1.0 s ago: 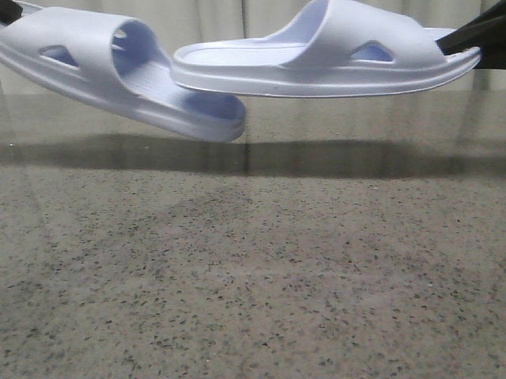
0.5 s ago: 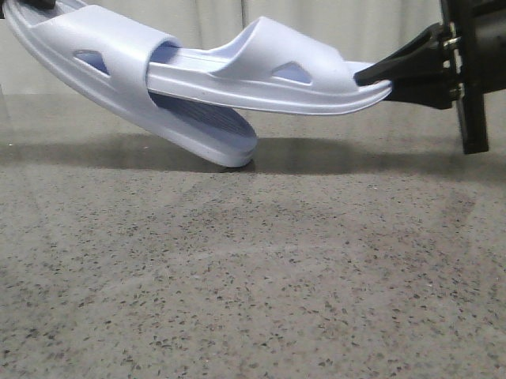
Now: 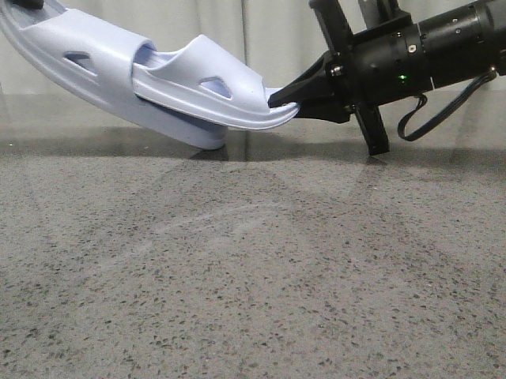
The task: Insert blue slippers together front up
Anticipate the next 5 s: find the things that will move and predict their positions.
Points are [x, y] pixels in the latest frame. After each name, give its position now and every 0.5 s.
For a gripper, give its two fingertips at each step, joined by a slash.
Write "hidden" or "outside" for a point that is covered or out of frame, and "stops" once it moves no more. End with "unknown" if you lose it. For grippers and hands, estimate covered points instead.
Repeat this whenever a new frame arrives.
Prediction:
pale blue slipper: [108, 79] [120, 67] [115, 84] [148, 106] [139, 133] stops
pale blue slipper: [192, 85] [213, 58] [204, 97] [234, 99] [219, 100] stops
left gripper: [41, 5]/[13, 19] [32, 6]/[8, 22] [40, 14]/[13, 29] [81, 42]/[41, 63] [63, 19]/[33, 35] outside outside outside outside outside outside
right gripper: [269, 101]/[289, 114] [289, 59]/[319, 89] [378, 7]/[387, 34] [412, 21]/[416, 36] [446, 11]/[453, 27] [494, 6]/[497, 21] outside outside outside outside outside

